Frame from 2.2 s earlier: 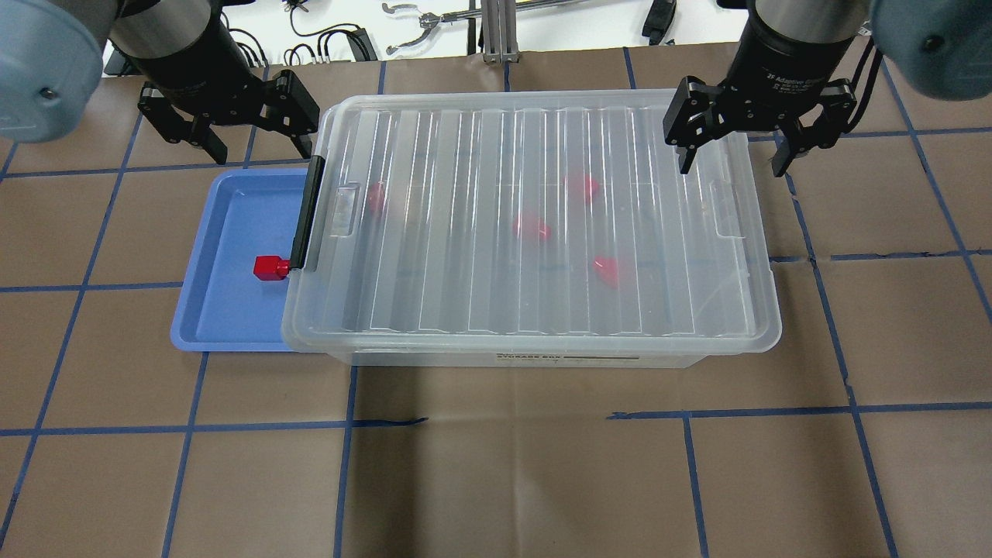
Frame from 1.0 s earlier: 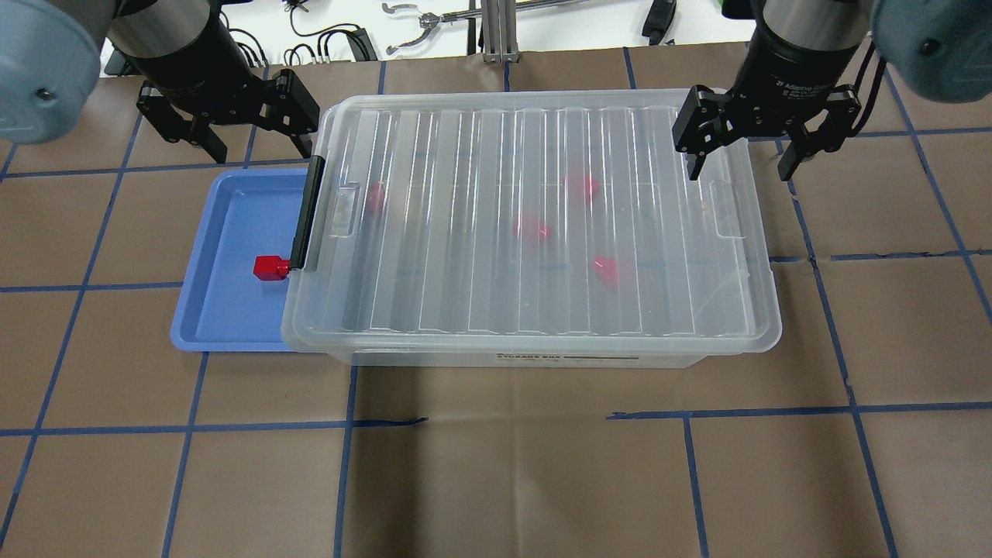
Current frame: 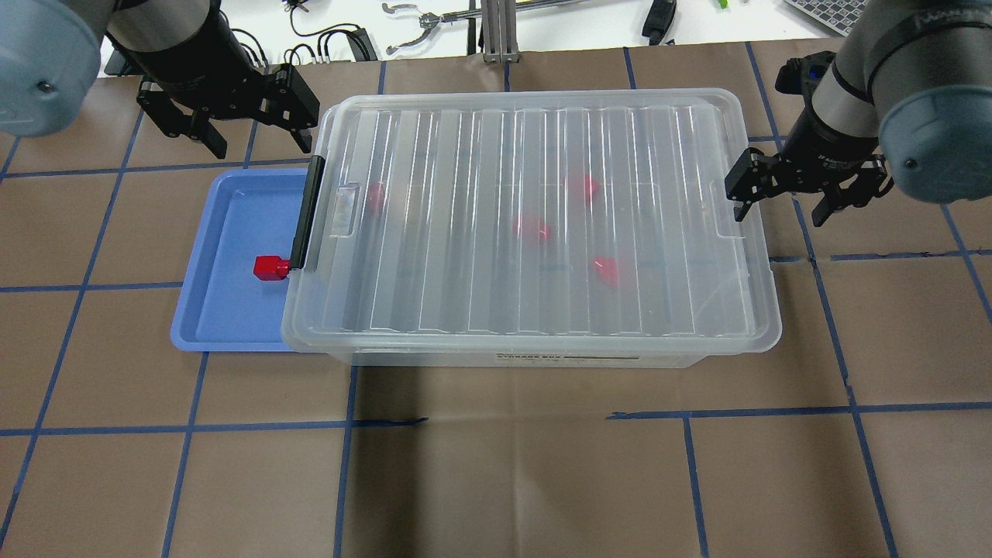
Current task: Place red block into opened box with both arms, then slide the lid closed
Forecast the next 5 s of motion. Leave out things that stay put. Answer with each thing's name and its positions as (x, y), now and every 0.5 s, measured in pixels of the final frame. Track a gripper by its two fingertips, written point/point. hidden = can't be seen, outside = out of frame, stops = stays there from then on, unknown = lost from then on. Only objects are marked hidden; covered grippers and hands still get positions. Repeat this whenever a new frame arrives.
clear plastic lid: (532, 219) (532, 219) (541, 219) (570, 219) (591, 219) (619, 219) (648, 219) (672, 219) (692, 219) (707, 219) (707, 219)
robot's left gripper: (228, 151)/(305, 145) (228, 151)/(306, 146) (228, 151)/(306, 145) (227, 149)/(305, 143) (227, 150)/(305, 145) (228, 152)/(304, 156) (227, 156)/(292, 178) (217, 153)/(256, 199) (216, 157)/(228, 213) (231, 179)/(234, 234) (255, 220)/(257, 271)
robot's right gripper: (741, 214)/(813, 220) (748, 236)/(819, 240) (753, 239)/(825, 242) (785, 238)/(856, 240) (812, 240)/(884, 241) (834, 242)/(907, 240) (865, 242)/(938, 237) (899, 242)/(973, 235) (928, 245)/outside (938, 238)/outside (935, 193)/outside

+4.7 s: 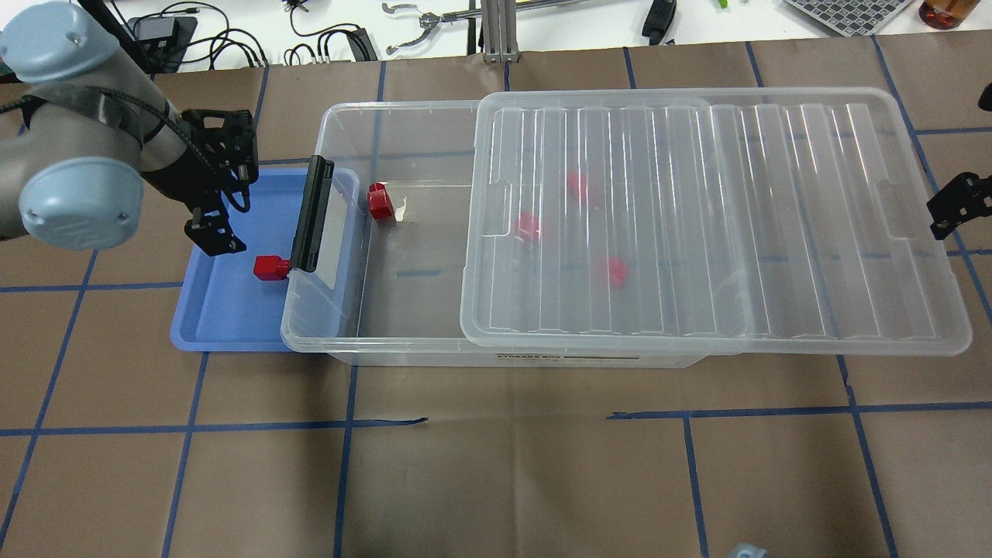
red block: (271, 268) (271, 268) (271, 268) (271, 268) (267, 264) (245, 233) (248, 216) (314, 204) (366, 220) (407, 238) (416, 253)
robot's left gripper: (241, 201)/(244, 254) (260, 228)/(261, 277) (268, 245)/(268, 290) (277, 254)/(274, 290) (267, 257)/(265, 275) (244, 228)/(243, 248) (250, 210)/(250, 231) (307, 200)/(311, 220) (372, 209)/(376, 229) (405, 233)/(408, 251) (416, 249)/(418, 266)
robot's right gripper: (942, 224)/outside (912, 171)/outside (822, 127)/(914, 131) (730, 128)/(820, 133) (706, 130)/(793, 138) (699, 135)/(786, 143) (690, 140)/(777, 146) stops

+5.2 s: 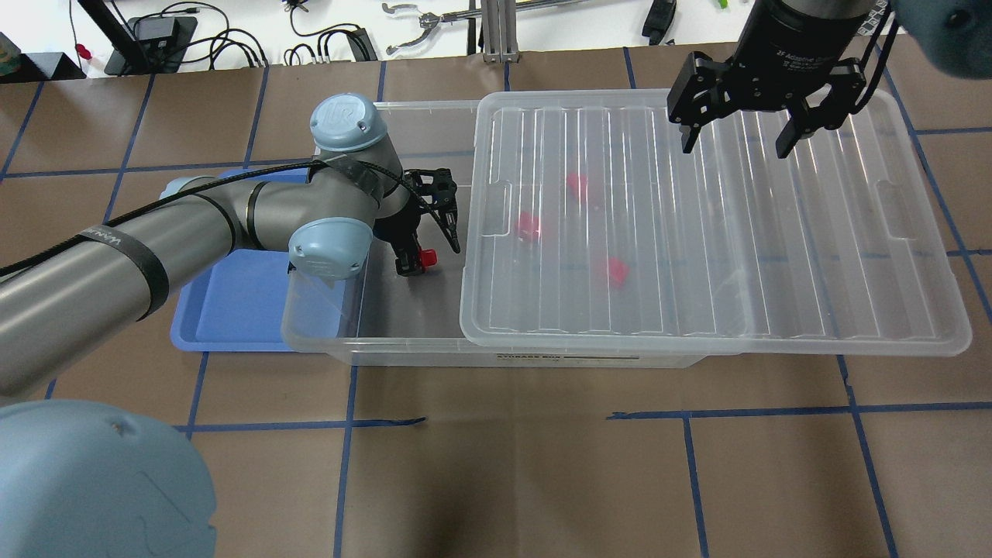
clear plastic lid: (707, 219) (707, 219) (707, 219) (707, 219) (707, 219) (707, 219) (707, 219) (707, 219) (706, 219) (704, 219) (684, 218)
robot's left gripper: (416, 251)/(418, 268) (408, 234)/(414, 274) (390, 208)/(397, 254) (362, 181)/(367, 231) (335, 175)/(354, 225) (289, 158)/(351, 186) (257, 160)/(335, 160) (250, 161)/(330, 155) stops
robot's right gripper: (689, 147)/(775, 152) (689, 147)/(775, 152) (693, 146)/(779, 151) (764, 141)/(850, 140) (881, 169)/(964, 164) (960, 210)/outside (989, 228)/outside (972, 243)/outside (957, 249)/outside (942, 246)/outside (923, 239)/outside

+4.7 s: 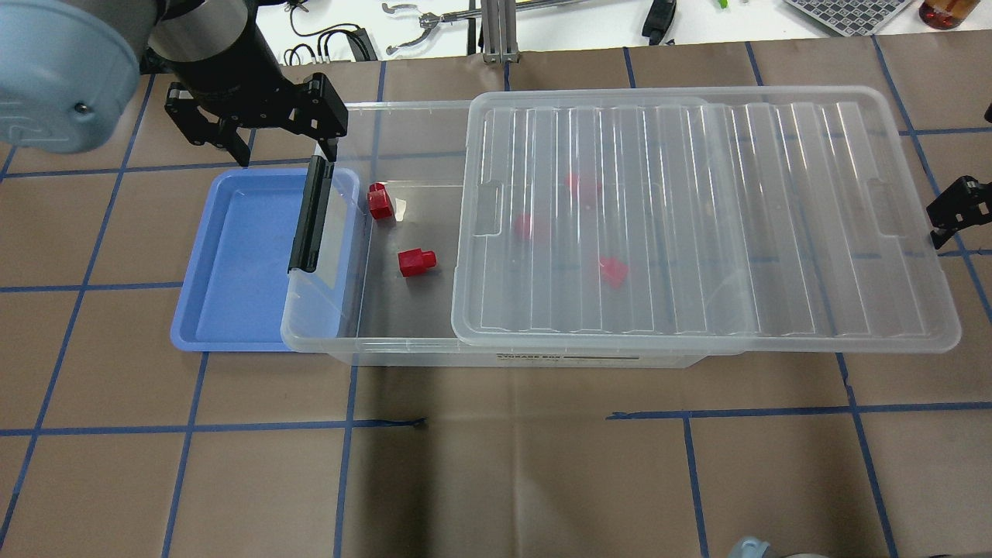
clear plastic lid: (696, 219) (676, 217) (662, 215) (642, 216) (621, 218) (601, 219) (586, 219) (574, 220) stops
robot's right gripper: (936, 243)/outside (912, 237)/(985, 241) (890, 234)/(962, 237) (866, 237)/(937, 238) (849, 244)/(921, 247) (838, 252)/(909, 255) (817, 249)/(887, 253) (811, 250)/(881, 254) (792, 247)/(861, 252) (776, 247)/(844, 251) (750, 242)/(814, 249)

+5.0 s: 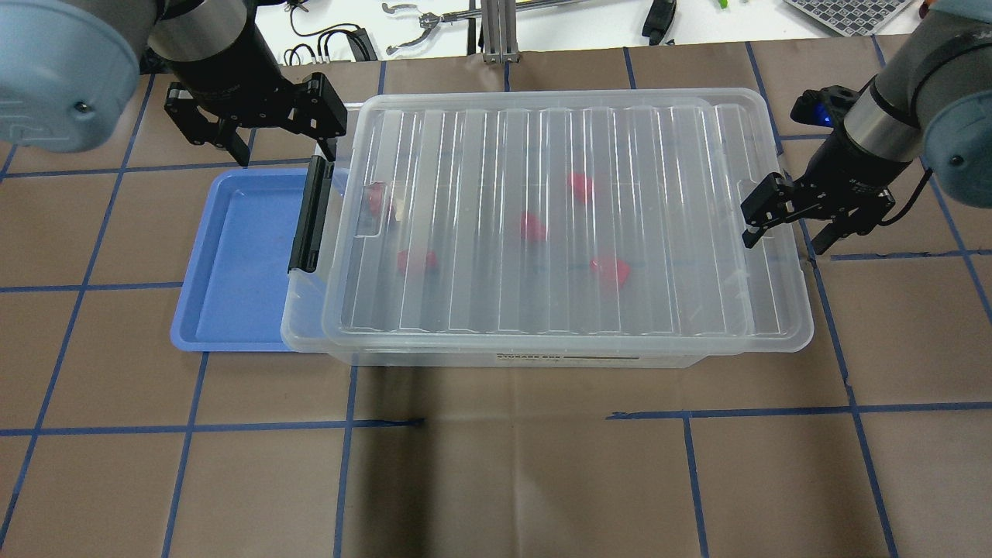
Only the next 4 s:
clear plastic lid: (566, 220) (563, 220) (545, 220) (533, 220) stops
robot's right gripper: (748, 242)/(812, 249) (724, 246)/(785, 254) (703, 248)/(765, 255) (694, 247)/(755, 255) (704, 236)/(766, 242) (744, 176)/(816, 181) (722, 135)/(802, 146) (693, 119)/(776, 128) (682, 123)/(766, 131)

